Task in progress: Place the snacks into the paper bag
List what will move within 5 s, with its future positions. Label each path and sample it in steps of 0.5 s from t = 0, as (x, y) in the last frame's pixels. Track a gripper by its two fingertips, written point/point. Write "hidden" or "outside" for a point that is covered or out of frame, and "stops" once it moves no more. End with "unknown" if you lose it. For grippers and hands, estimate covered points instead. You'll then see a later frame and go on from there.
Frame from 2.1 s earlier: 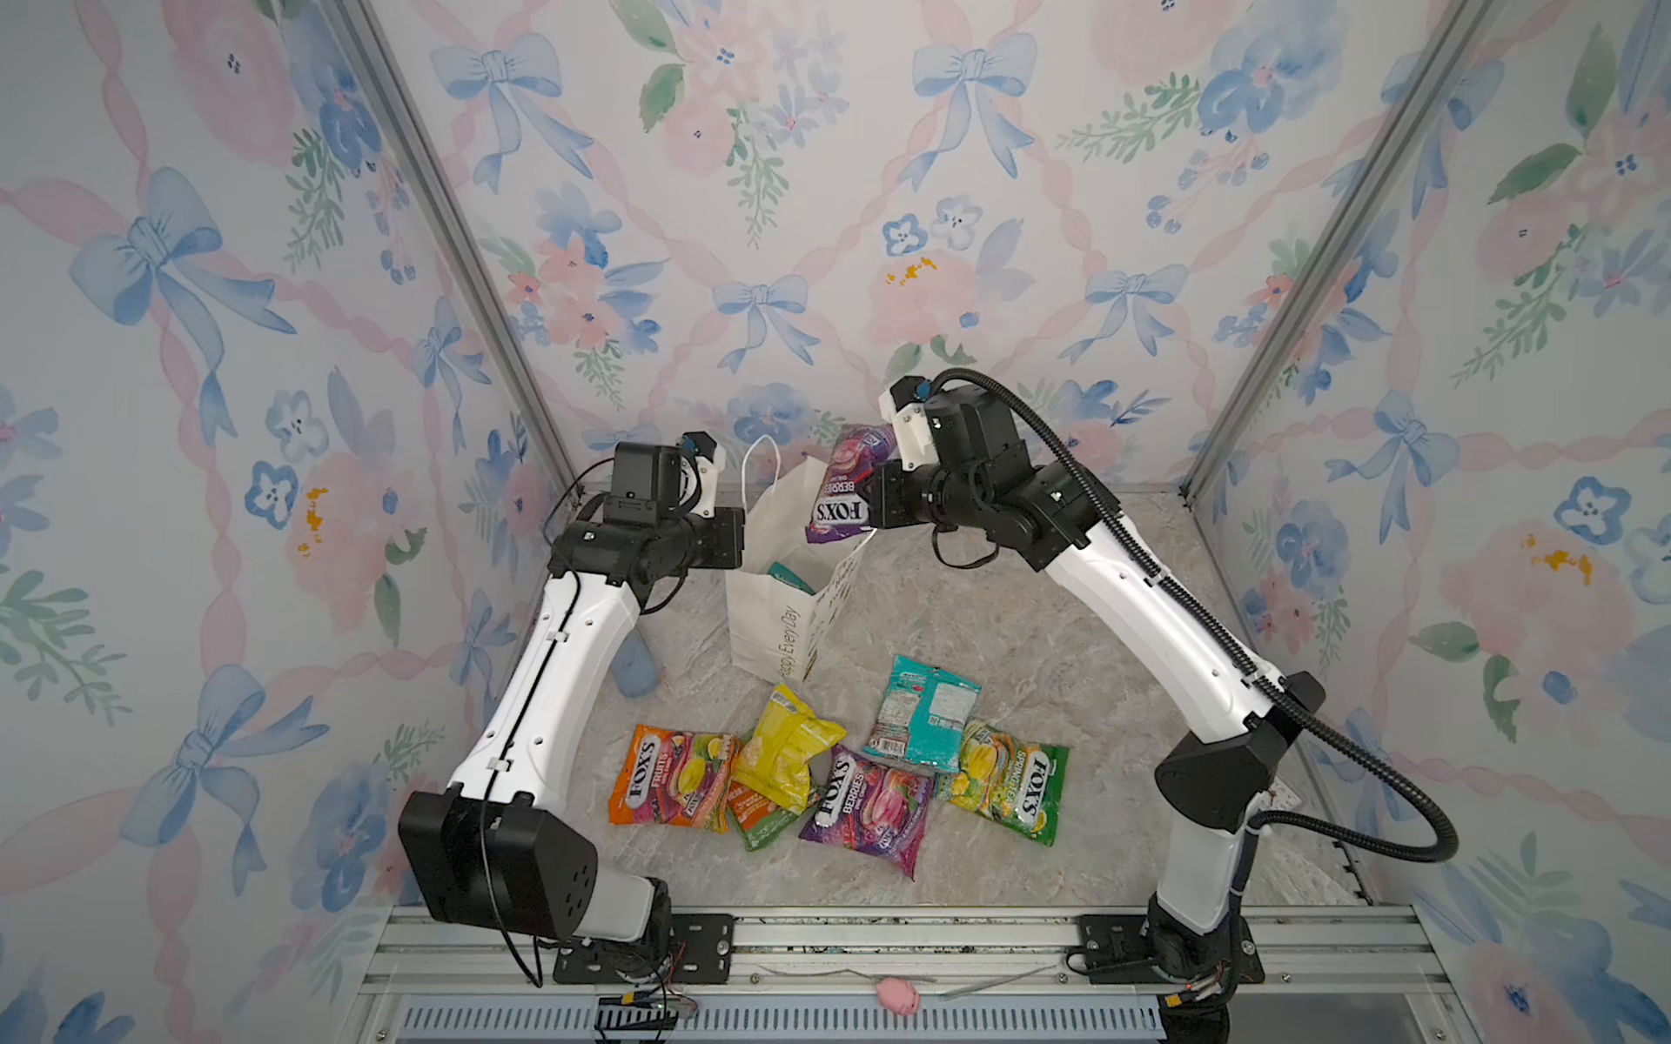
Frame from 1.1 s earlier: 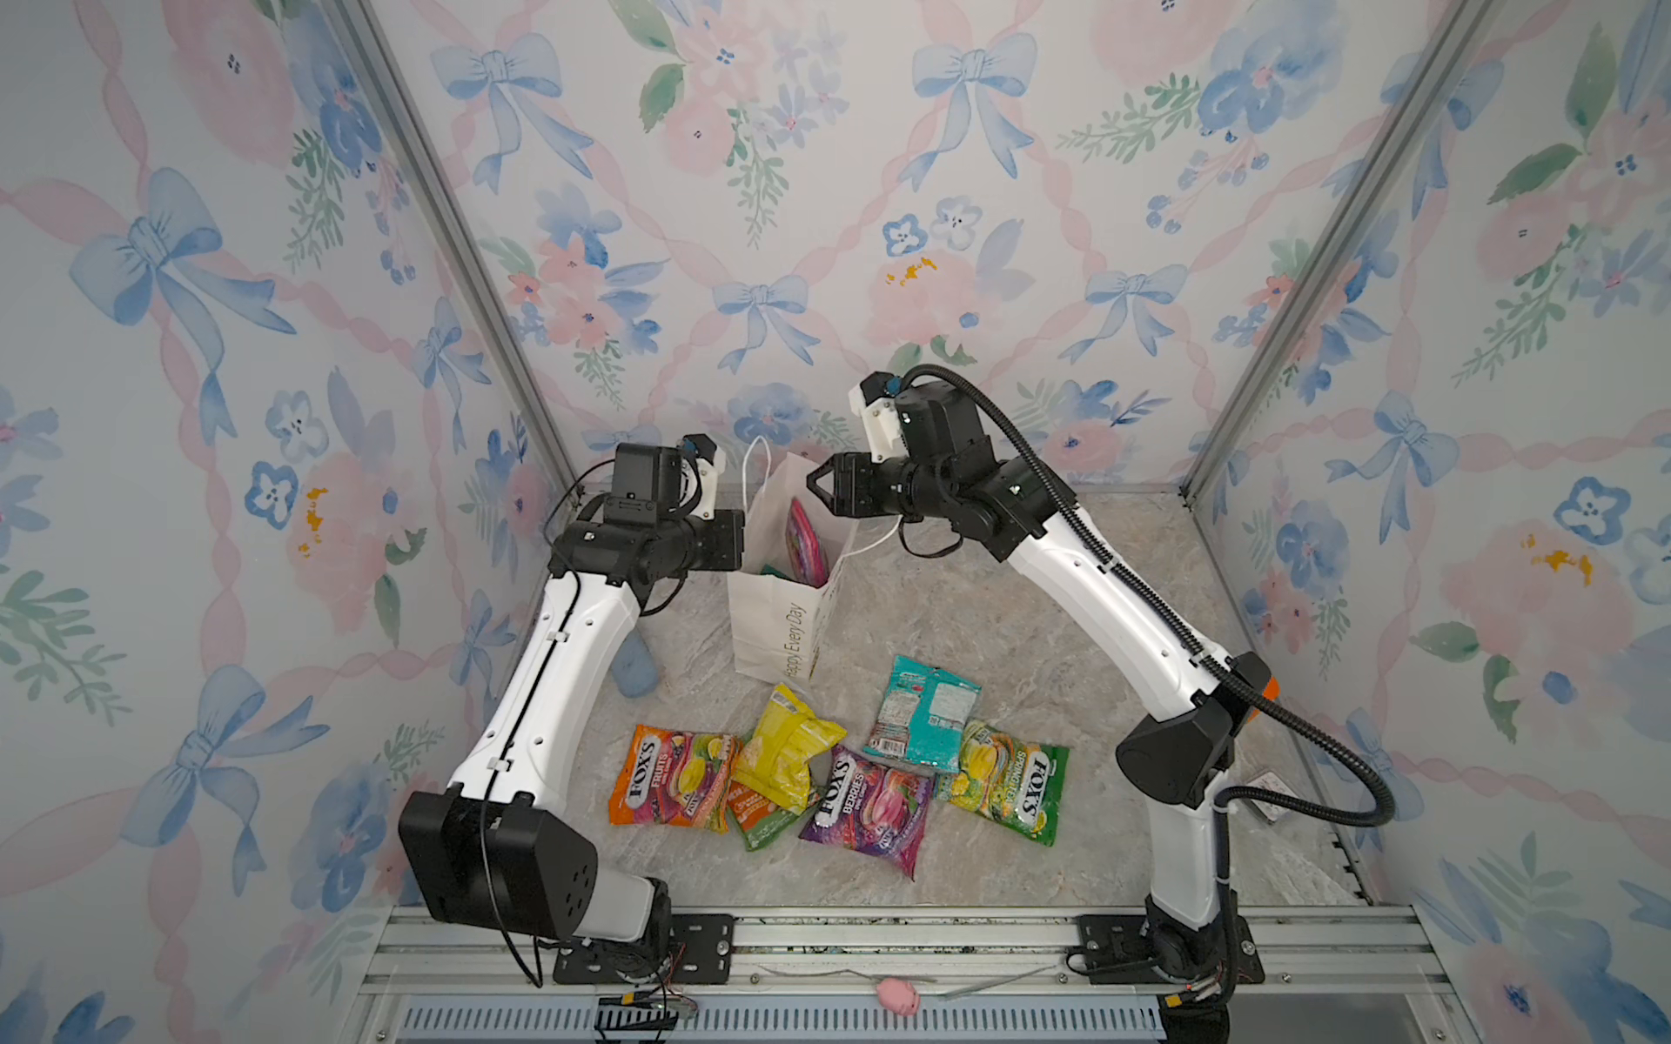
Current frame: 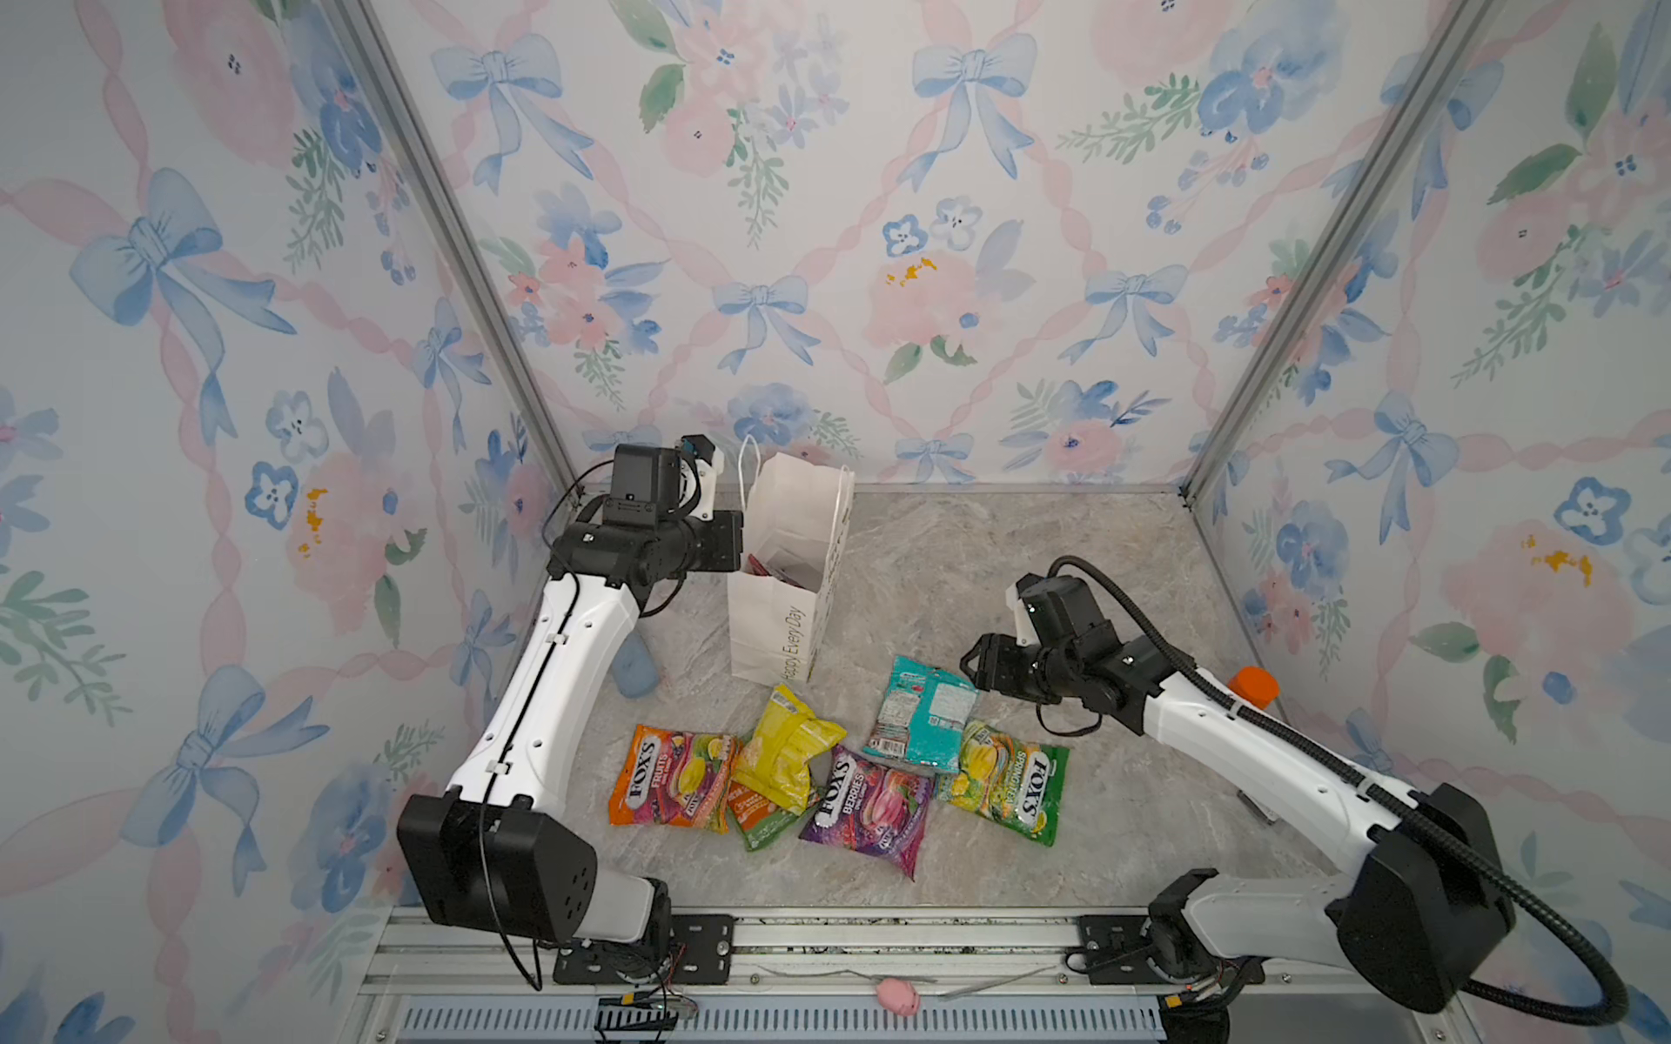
teal Fox's candy packet: (922, 713) (922, 713) (921, 712) (915, 704) (924, 664) (933, 594) (936, 501) (921, 411) (862, 374) (817, 406) (814, 450)
robot's right gripper: (963, 664)/(997, 673) (952, 705)/(983, 719) (940, 707)/(967, 722) (937, 703)/(943, 707) (932, 662)/(935, 664) (944, 578)/(947, 580) (952, 492)/(955, 493) (937, 400)/(941, 401) (875, 353)/(879, 353) (823, 388)/(827, 388) (831, 452)/(836, 452)

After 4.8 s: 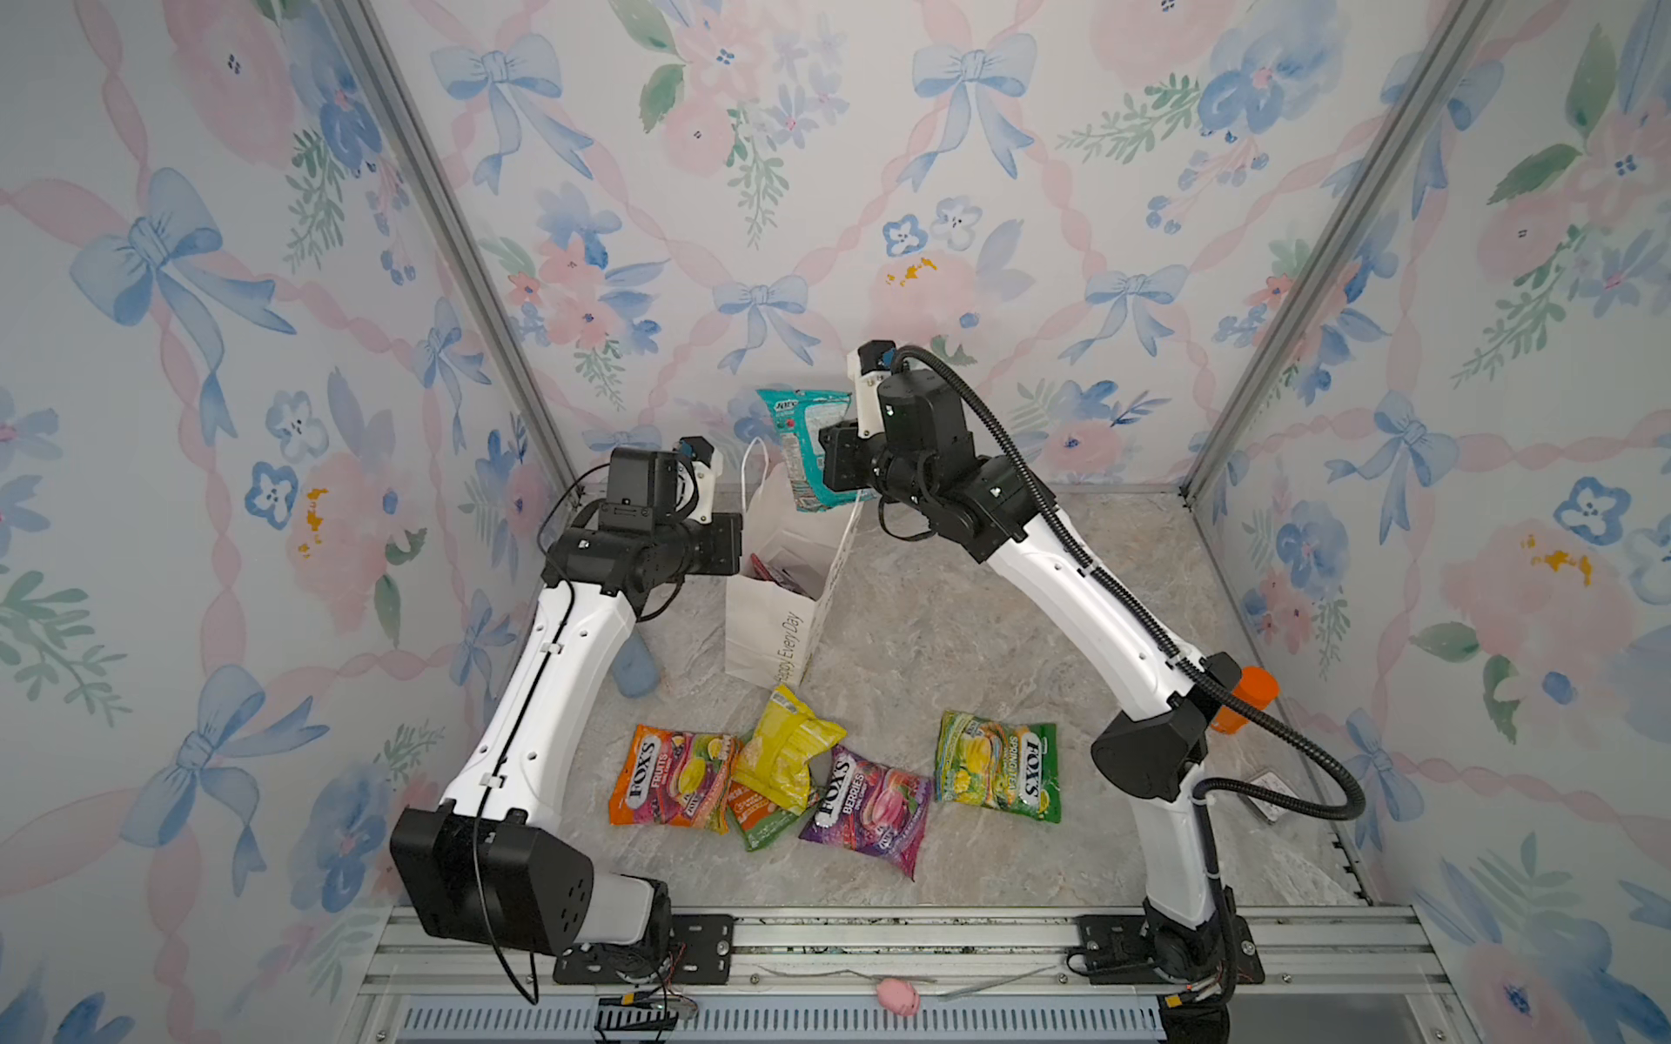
teal Fox's candy packet: (812, 446) (818, 458) (814, 468) (791, 476) (784, 521) (802, 562) stops
robot's right gripper: (822, 435)/(826, 434) (843, 448)/(847, 448) (821, 454)/(826, 454) (798, 465)/(802, 465) (787, 464)/(814, 468) (840, 433)/(876, 439) (956, 565)/(994, 573) (1017, 686)/(1054, 702) (1041, 747)/(1077, 767) (1031, 767)/(1061, 790) (1037, 768)/(1044, 774)

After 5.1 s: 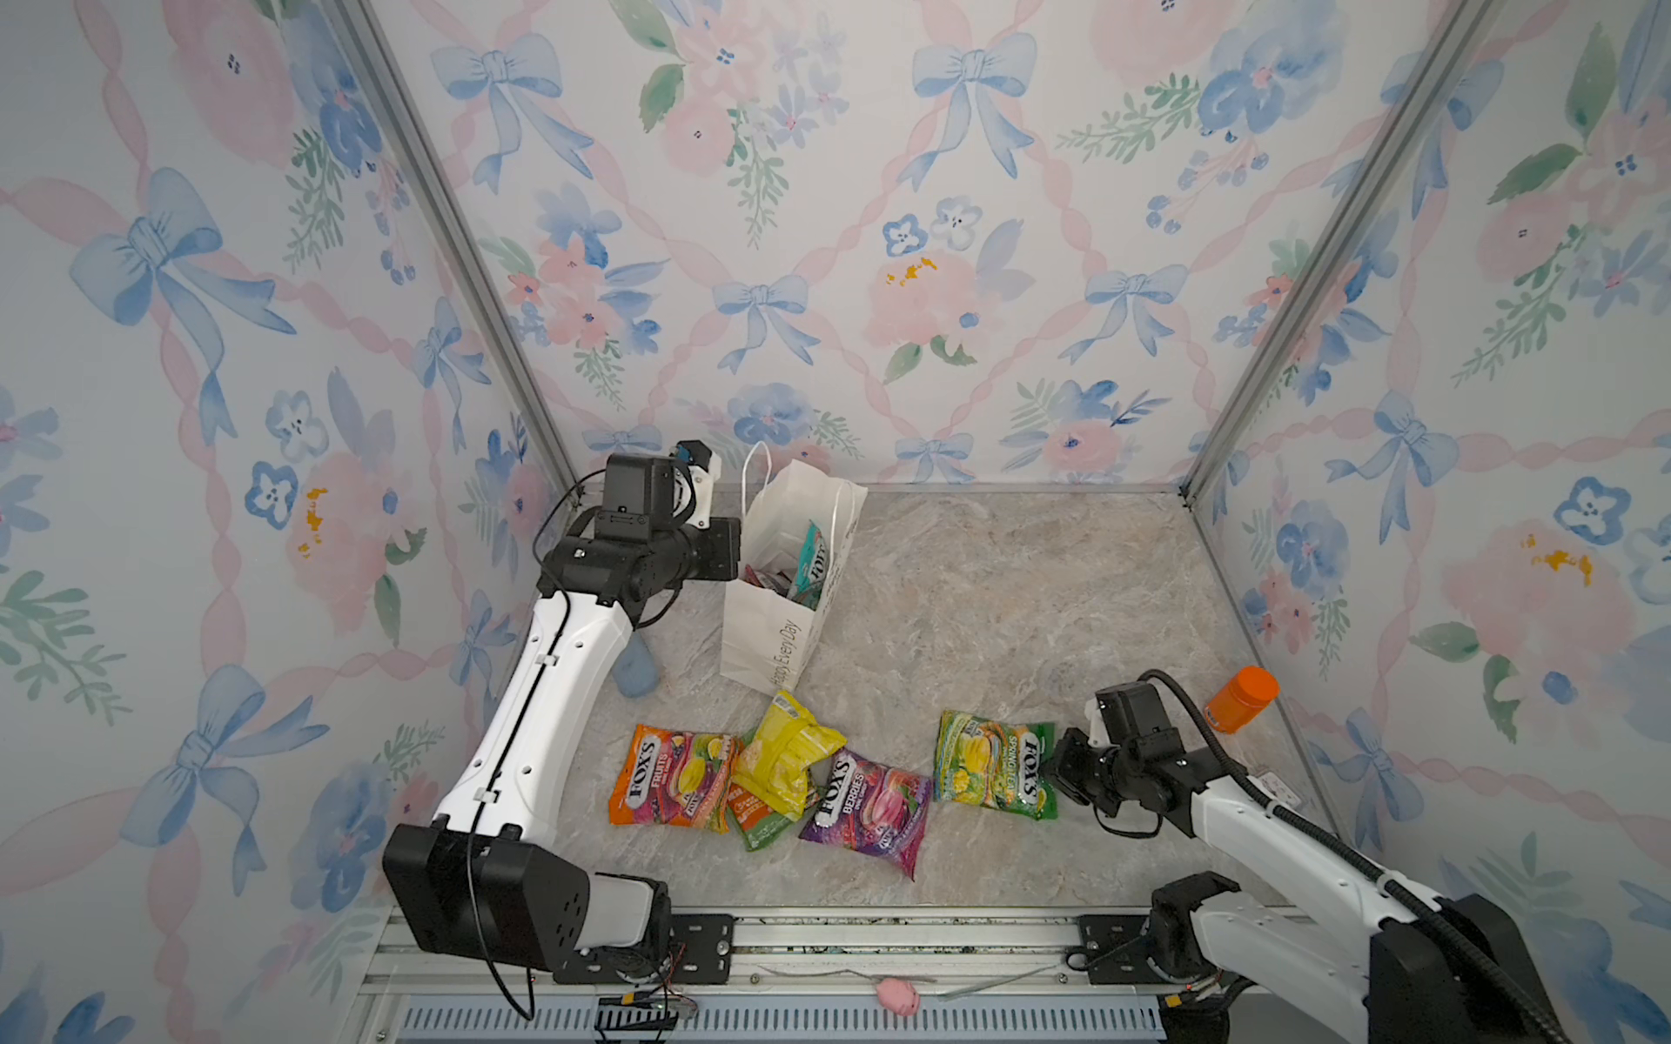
green and yellow Fox's candy packet: (997, 765) (1000, 723) (1021, 678) (993, 595) (936, 479) (885, 395) (836, 404) (805, 459) (806, 485) (818, 517) (819, 544)
robot's right gripper: (1040, 770)/(1042, 772) (1040, 722)/(1042, 723) (1023, 656)/(1023, 656) (987, 577)/(988, 577) (937, 460)/(938, 460) (892, 361)/(894, 361) (826, 359)/(828, 359) (784, 420)/(785, 420) (804, 458)/(805, 458) (816, 487)/(817, 487) (813, 484)/(815, 484)

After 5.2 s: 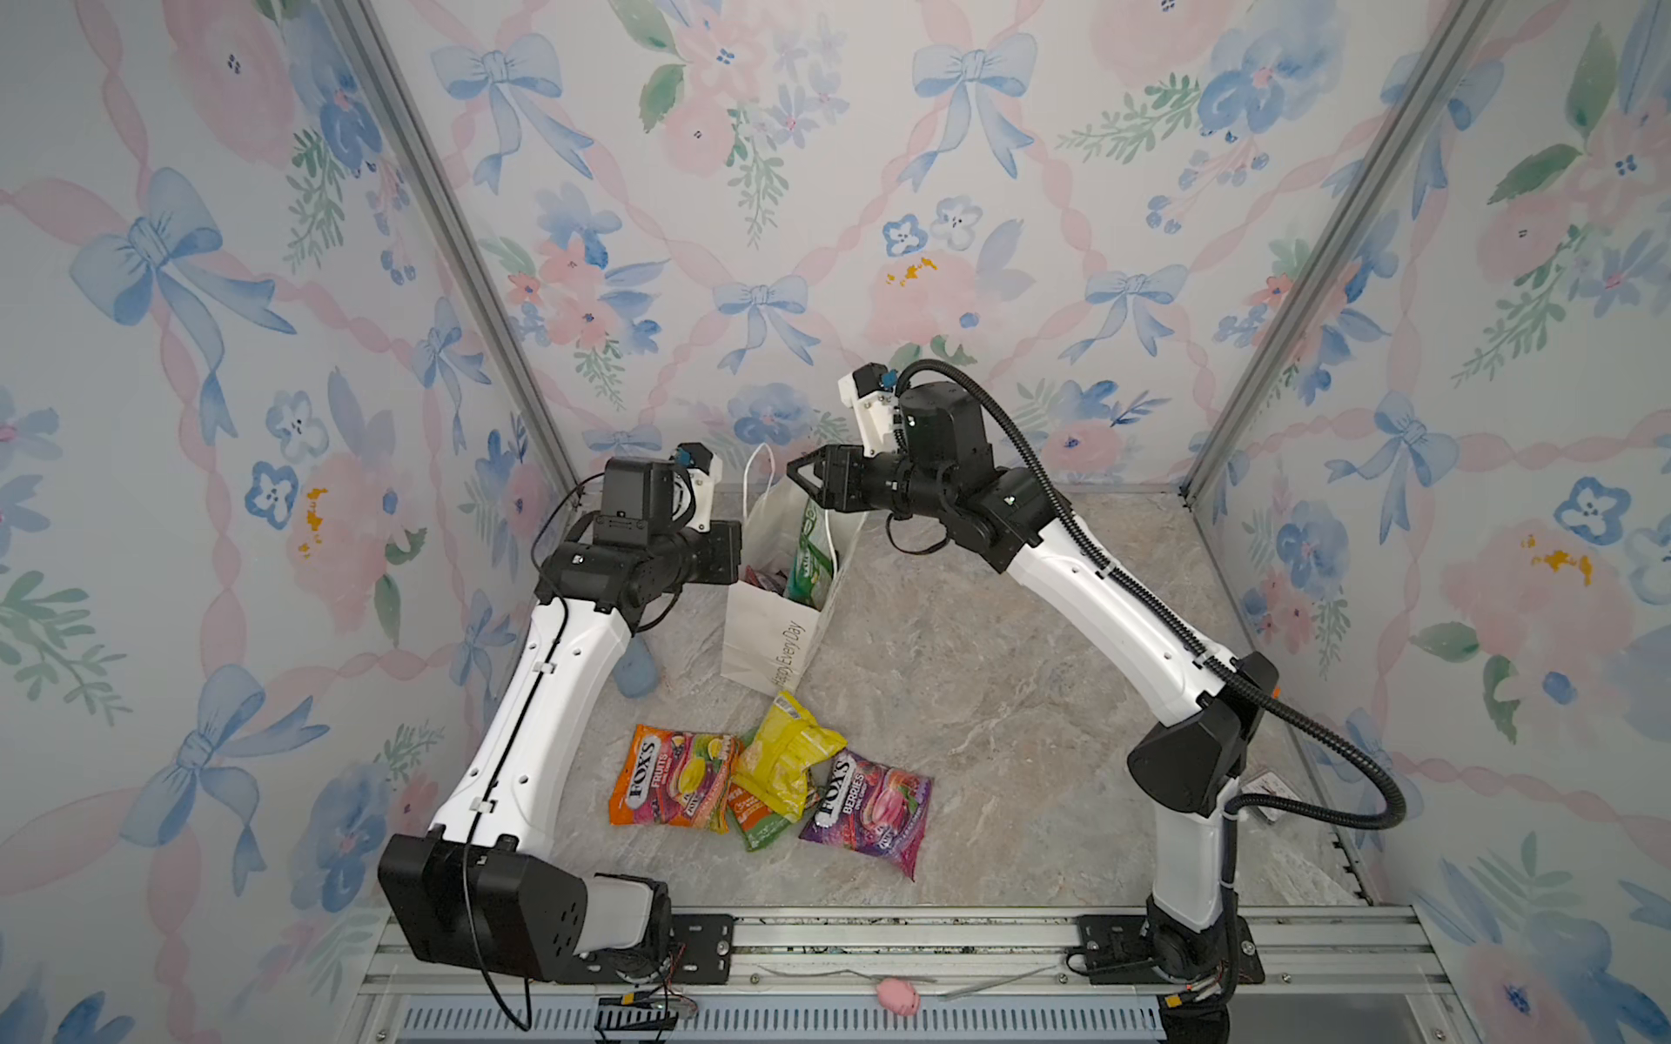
purple Fox's candy packet: (869, 806) (869, 806) (869, 806) (869, 806) (869, 806) (869, 806) (867, 806) (882, 762) (937, 671) (943, 545) (895, 487)
robot's right gripper: (787, 469)/(814, 467) (806, 467)/(840, 465) (923, 518)/(958, 518) (931, 729)/(982, 736) (925, 793)/(965, 808) (909, 804)/(938, 817) (906, 795)/(909, 797) (917, 745)/(921, 746) (957, 656)/(961, 656) (965, 536)/(970, 536) (941, 429)/(946, 428)

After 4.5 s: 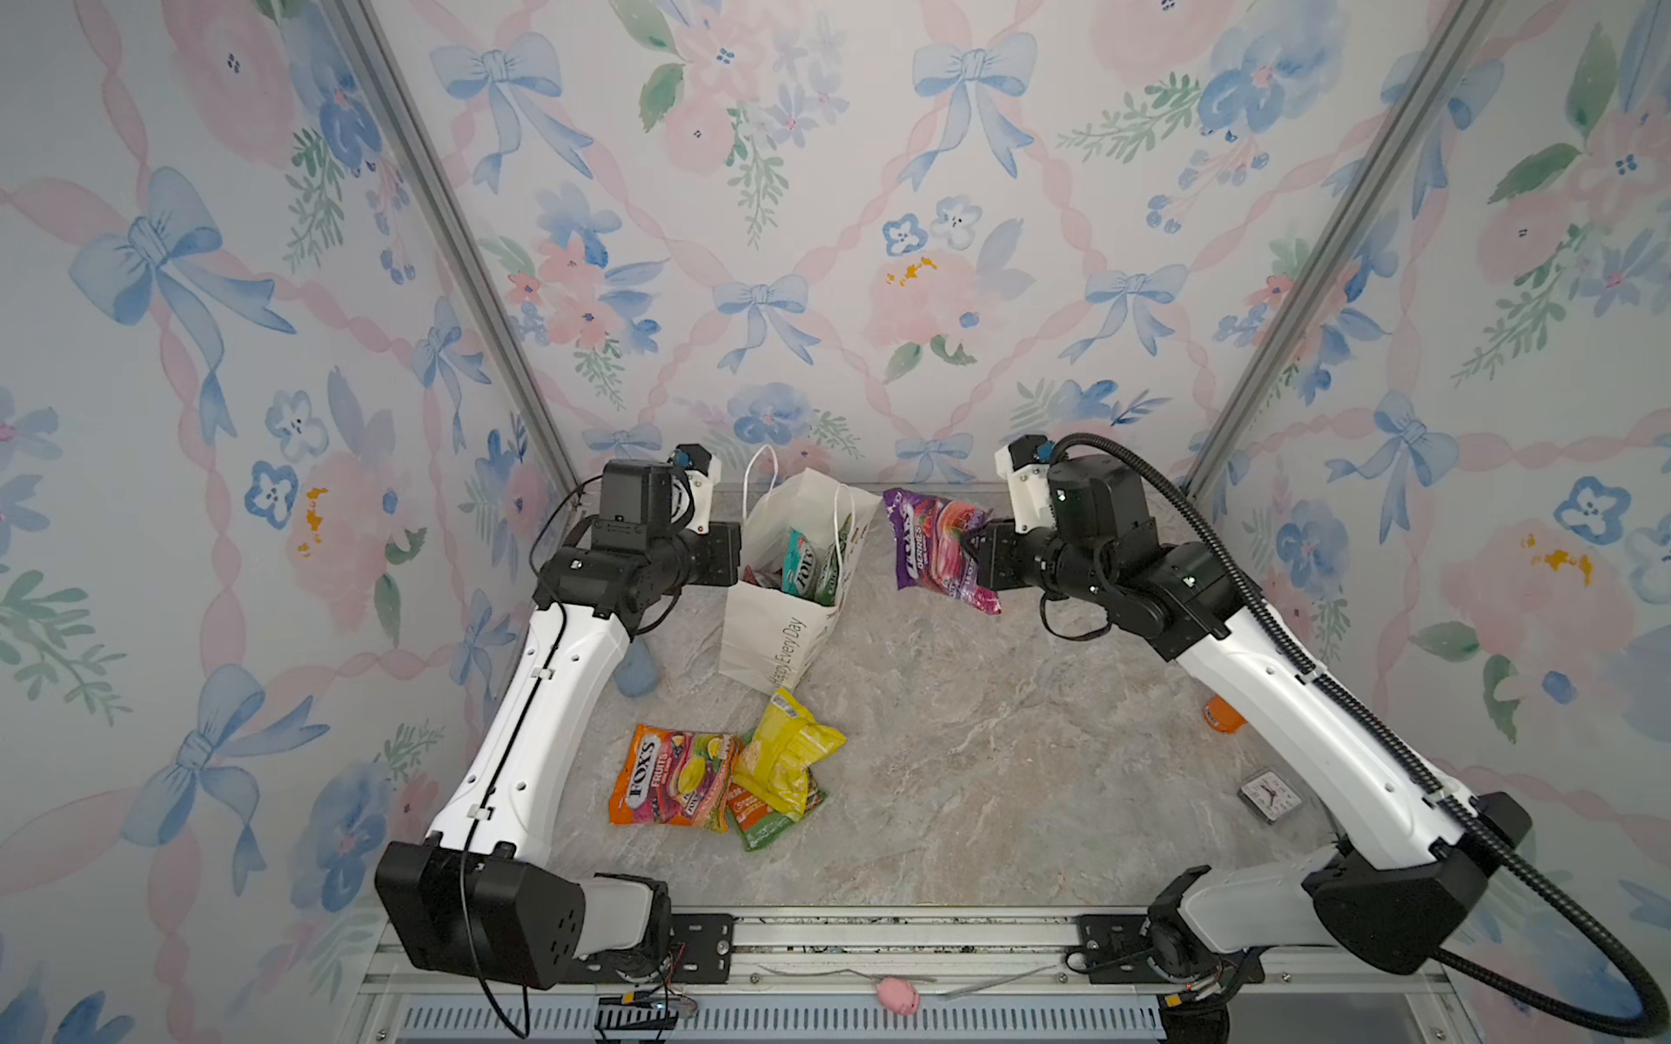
purple Fox's candy packet: (943, 545) (895, 487) (847, 429) (843, 483) (851, 485) (846, 495) (832, 507) (824, 517) (818, 525) (808, 546) (805, 572)
robot's right gripper: (965, 536)/(970, 536) (941, 428)/(946, 427) (881, 407)/(885, 405) (860, 466)/(865, 464) (872, 471)/(876, 468) (867, 489)/(871, 486) (850, 503)/(853, 500) (849, 515)/(853, 512) (840, 530)/(843, 526) (812, 531)/(834, 511) (822, 489)/(876, 459)

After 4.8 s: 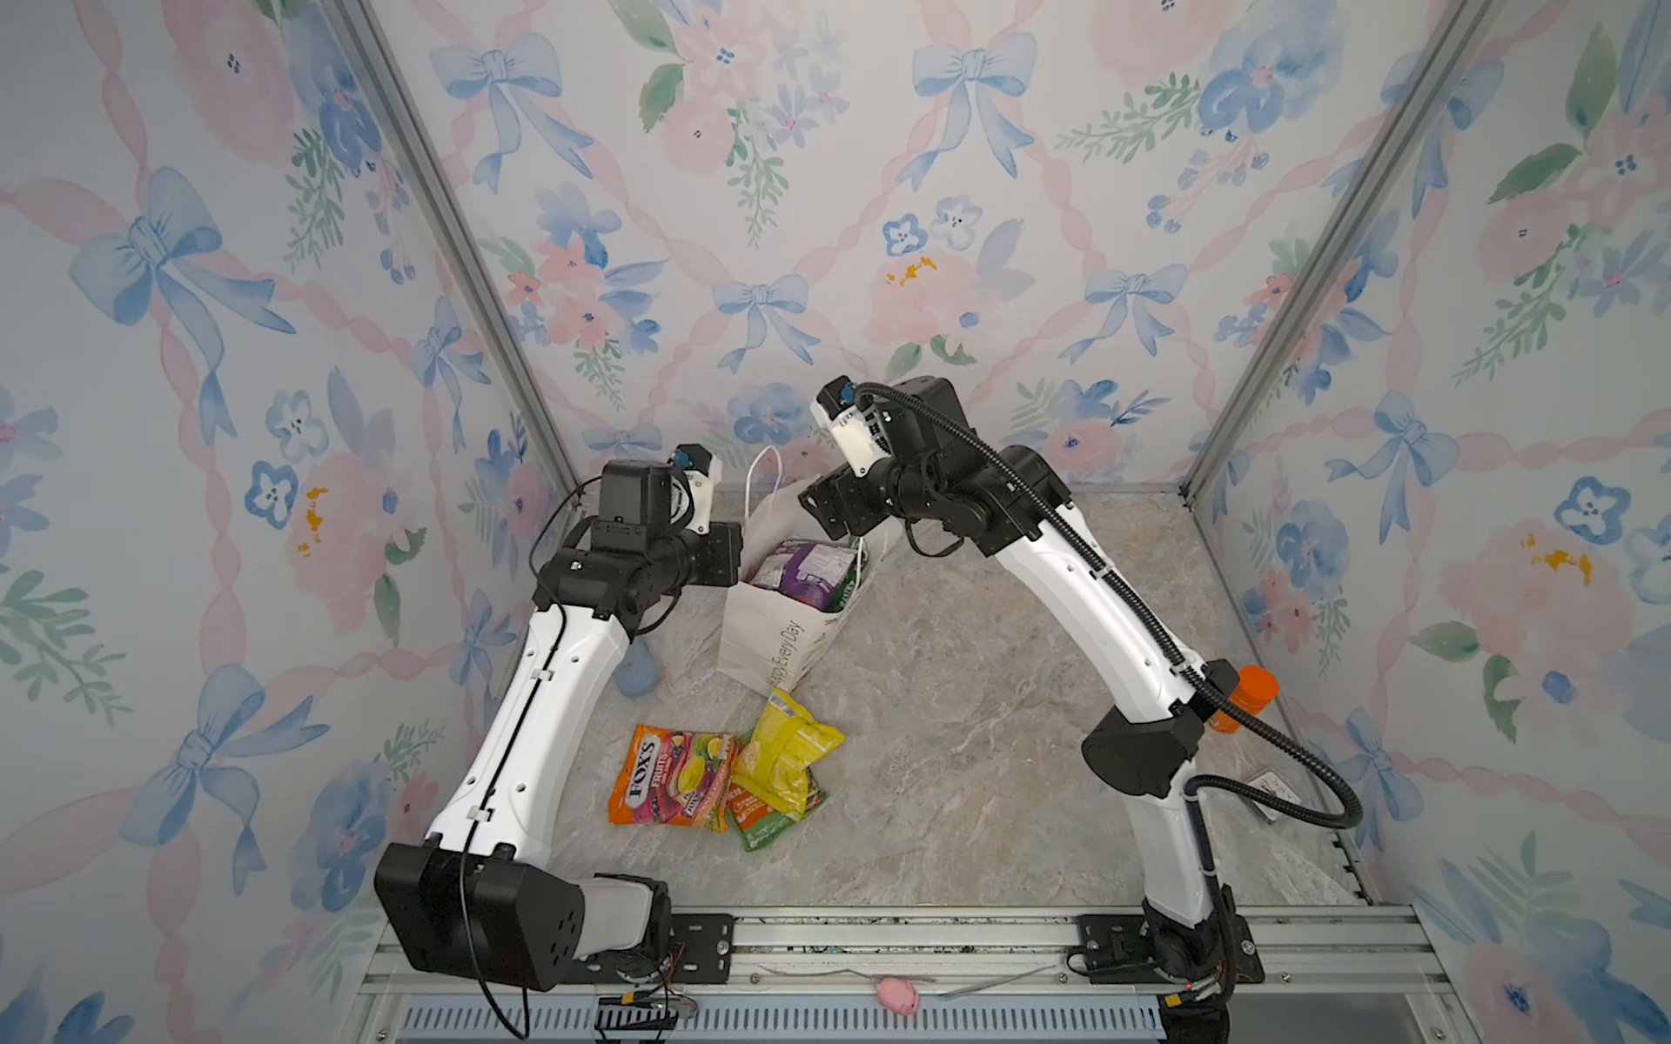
yellow snack packet: (786, 752) (786, 752) (786, 752) (785, 752) (784, 752) (784, 752) (781, 752) (779, 752) (776, 752) (801, 734) (846, 684)
robot's right gripper: (805, 497)/(854, 464) (881, 480)/(943, 462) (916, 548)/(969, 547) (865, 647)/(893, 649) (820, 710)/(843, 713) (806, 729)/(830, 731) (818, 723)/(843, 724) (809, 725)/(836, 727) (807, 734)/(818, 736) (823, 711)/(824, 711) (863, 664)/(864, 664)

